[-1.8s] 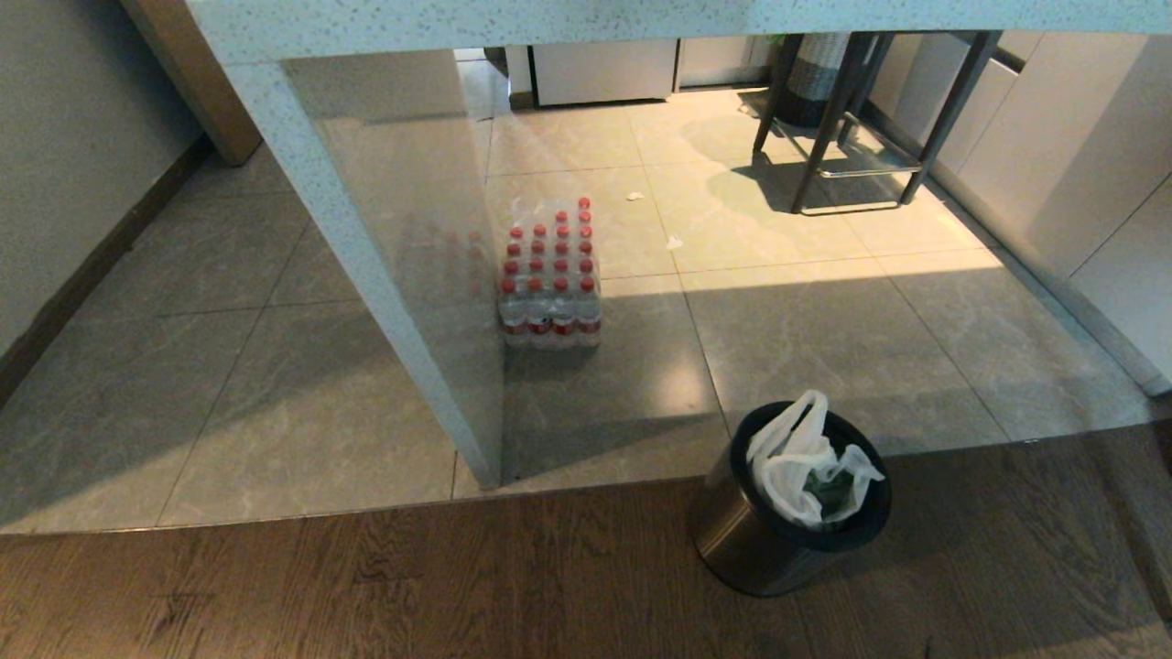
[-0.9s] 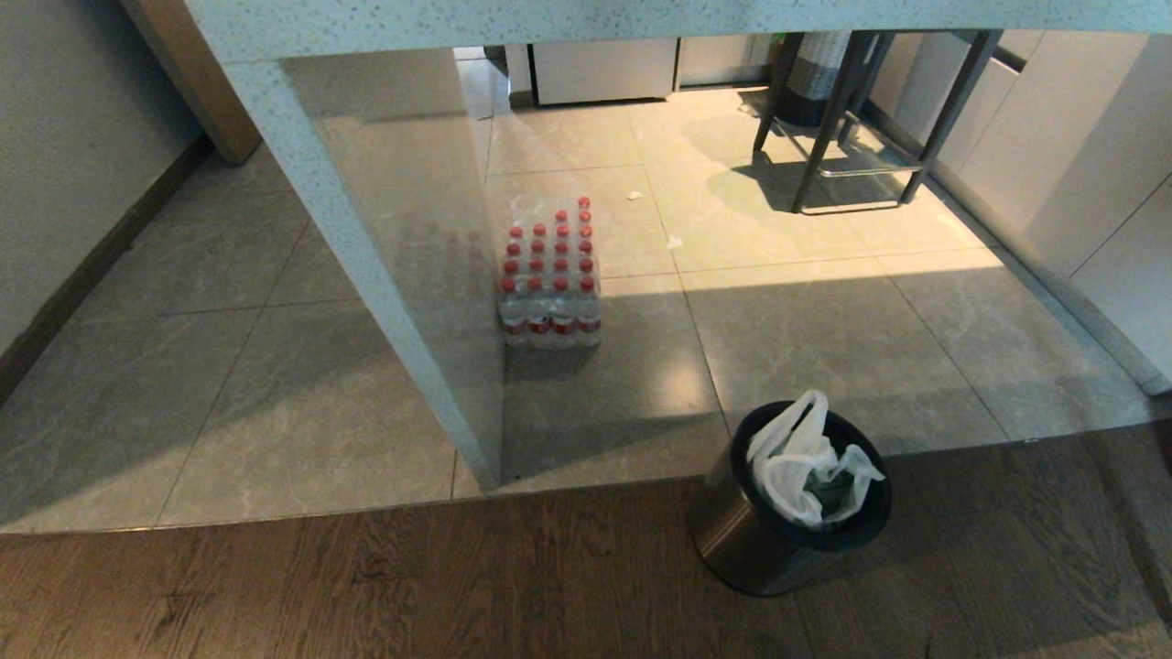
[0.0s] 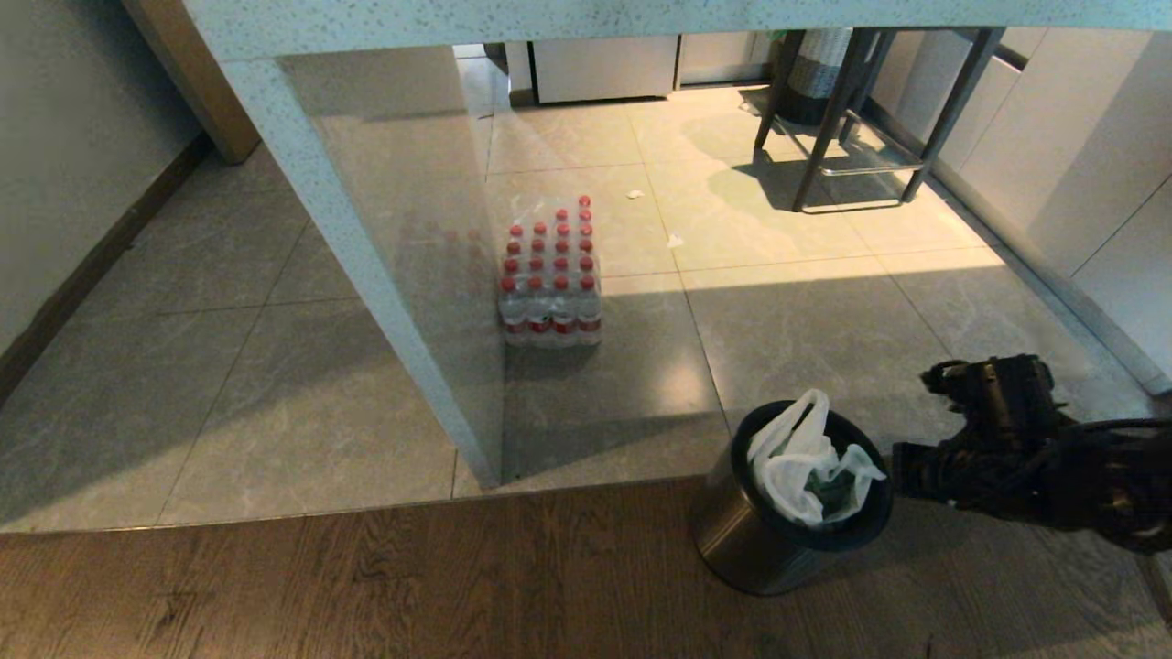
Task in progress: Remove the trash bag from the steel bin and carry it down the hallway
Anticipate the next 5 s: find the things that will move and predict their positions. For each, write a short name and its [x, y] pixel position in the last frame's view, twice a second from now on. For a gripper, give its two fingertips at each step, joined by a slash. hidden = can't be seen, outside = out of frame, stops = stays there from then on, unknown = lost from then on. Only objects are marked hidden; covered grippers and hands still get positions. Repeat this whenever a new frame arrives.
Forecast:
robot's right gripper: [905, 463]/[918, 465] [825, 450]/[880, 454] [870, 479]/[949, 484] [807, 541]/[888, 526] [724, 545]/[797, 524] [698, 533]/[767, 513] [708, 530]/[779, 511] [707, 496]/[778, 483] [702, 511]/[770, 497] [705, 500]/[761, 485] [732, 493]/[751, 488]

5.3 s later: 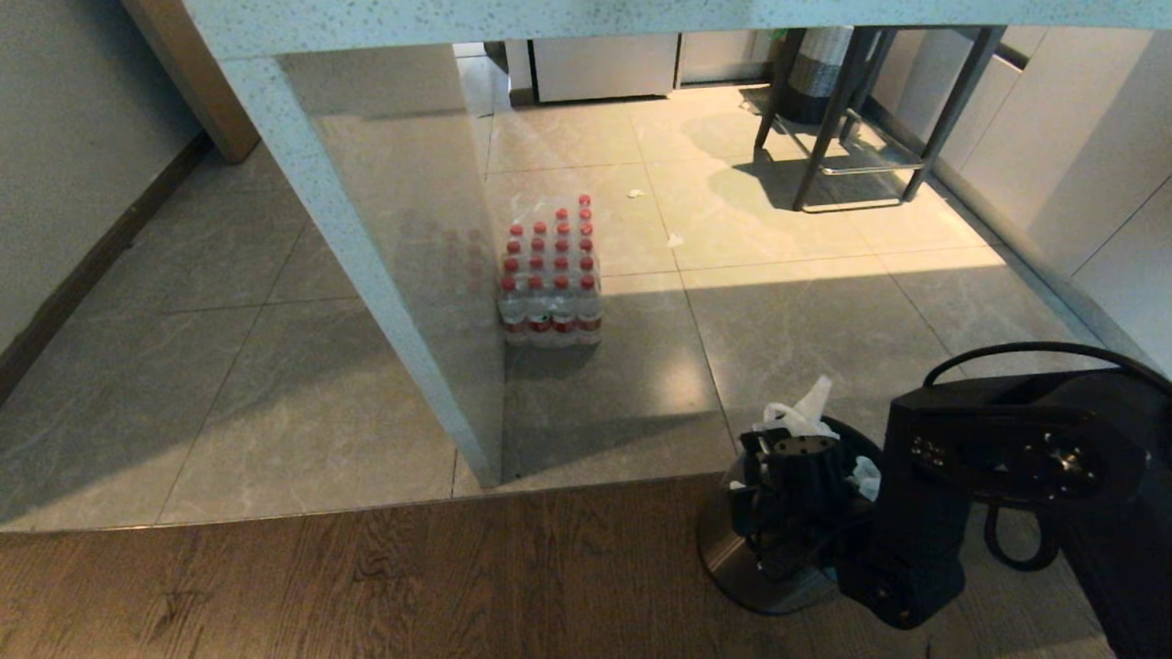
steel bin outer sleeve with black rim: [797, 514] [794, 504] [802, 480] [857, 408] [937, 367] [1037, 378] [1096, 441] [1103, 506] [1109, 581] [1096, 604] [1091, 620]
white plastic trash bag with green print: [808, 472] [811, 464] [813, 447] hidden [773, 452] [780, 439] stops
steel inner bin with black base: hidden [785, 512] [775, 500] [758, 480] stops
robot's right gripper: [734, 481]/[749, 477] [745, 456]/[761, 453] [760, 419]/[777, 416] [824, 344]/[845, 340] [931, 298]/[956, 295] [1107, 289]/[1139, 288] outside [1169, 361]/outside outside [1165, 494]/outside [1120, 523]/outside

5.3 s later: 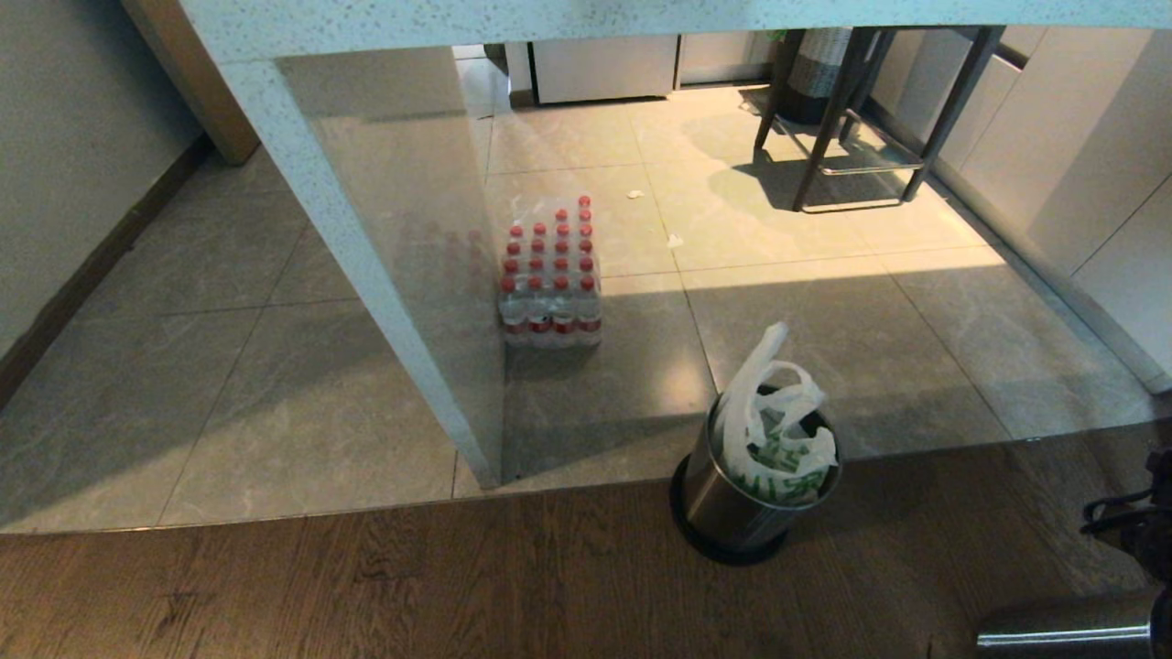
white plastic trash bag with green print: [775, 432] [775, 432] [775, 432] [774, 432] [773, 432] [771, 432] [773, 432] [774, 432] [777, 431] [783, 428] [826, 399]
robot's right gripper: [1113, 517]/outside [1119, 471]/[1147, 482] [917, 393]/[919, 393] [813, 394]/[836, 394] [759, 395]/[812, 395] [729, 389]/[791, 390] [725, 373]/[791, 376] [726, 358]/[794, 358] [738, 375]/[777, 373] [769, 382]/[771, 382] [809, 315]/[812, 315]

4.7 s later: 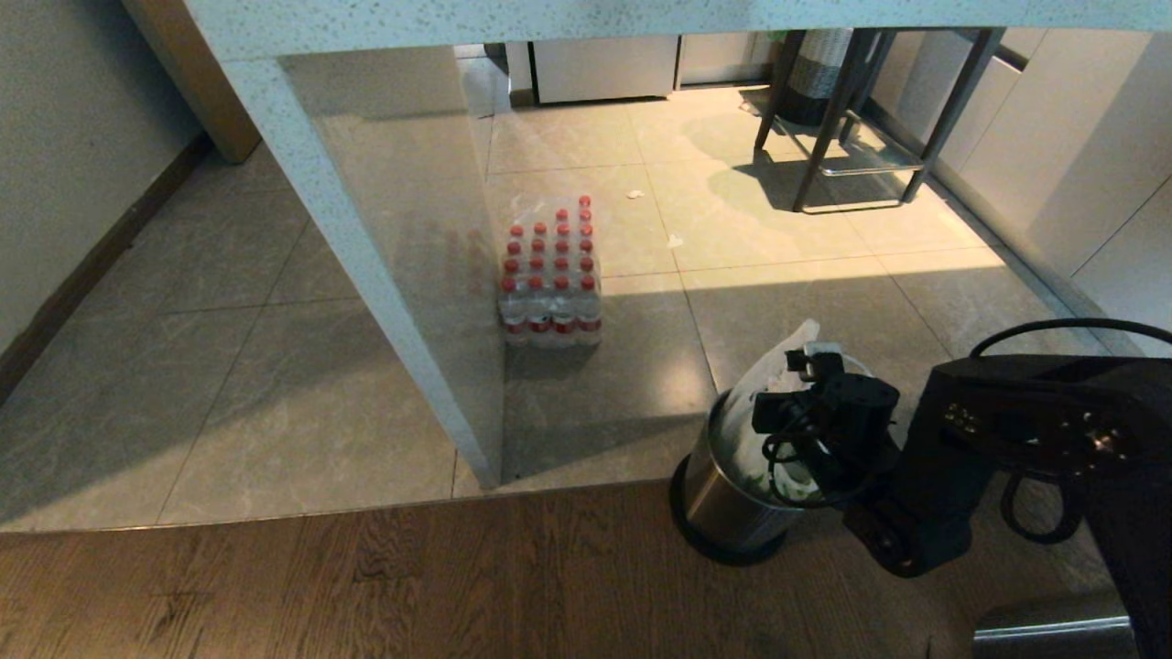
steel bin outer sleeve with black rim: [1084, 626] [1084, 626] [1084, 626] hidden hidden [1084, 626] [1084, 626] [1087, 628] [1093, 633] [1103, 639] [1117, 644]
white plastic trash bag with green print: [786, 427] [846, 385] [964, 384] [1037, 501] [1081, 605] [1059, 649] [1053, 654] [1090, 655] [1109, 655] hidden hidden
steel inner bin with black base: [755, 476] [755, 476] [755, 476] [755, 476] [755, 476] [755, 476] [755, 476] [752, 485] [747, 503] [743, 525] [738, 549]
robot's right gripper: [776, 373]/[778, 373] [840, 272]/[843, 272] [1046, 184]/[1049, 184] outside outside outside outside stops

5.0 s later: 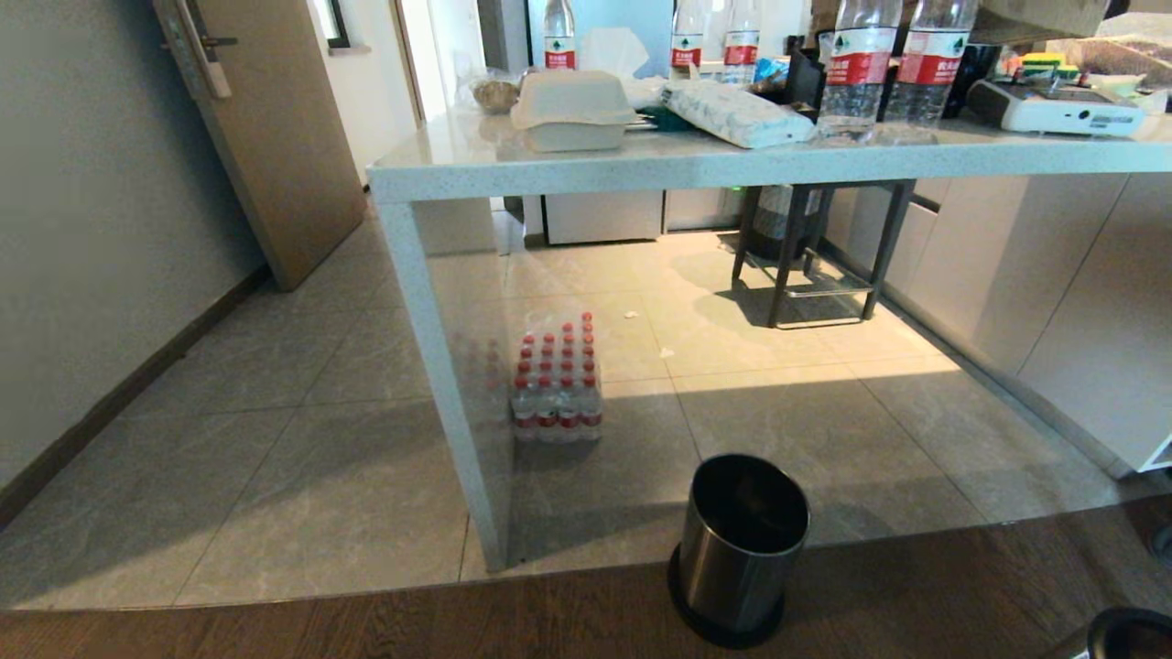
steel bin outer sleeve with black rim: [1117, 644] [1139, 642] [1161, 639] hidden hidden hidden hidden hidden hidden hidden hidden
steel inner bin with black base: [738, 549] [766, 549] [795, 549] [850, 547] [901, 546] [952, 544] [1005, 542] [1052, 540] [1090, 543] [1117, 569] [1139, 617]

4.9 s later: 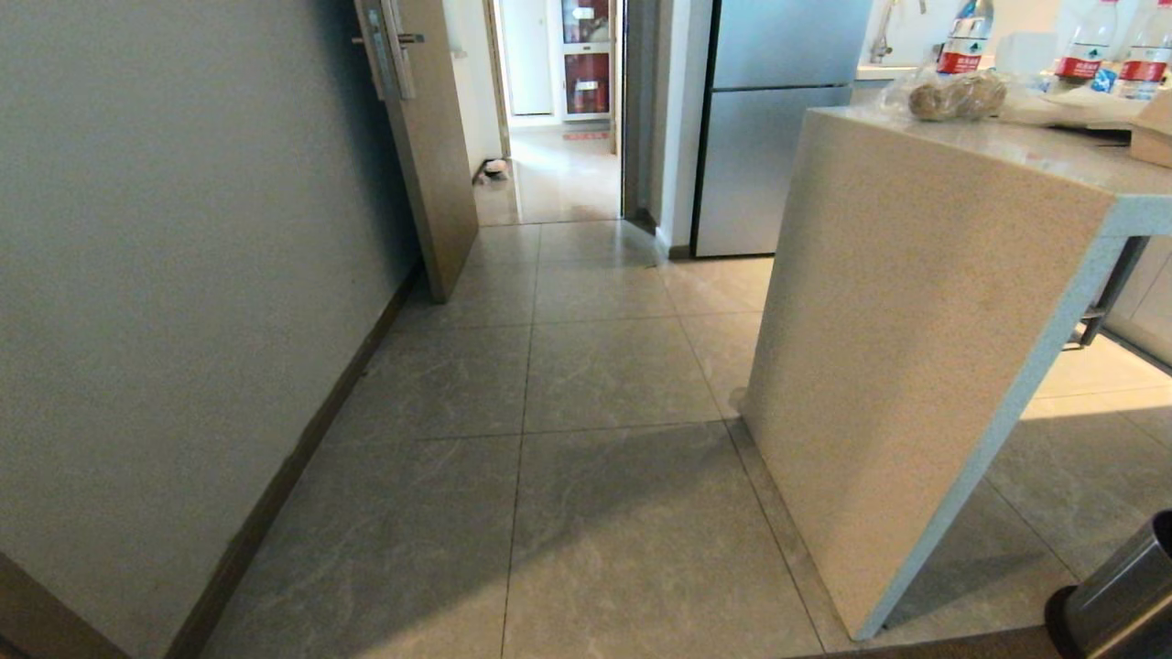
steel inner bin with black base: [1135, 606] [1147, 647] hidden hidden hidden hidden hidden hidden hidden hidden hidden

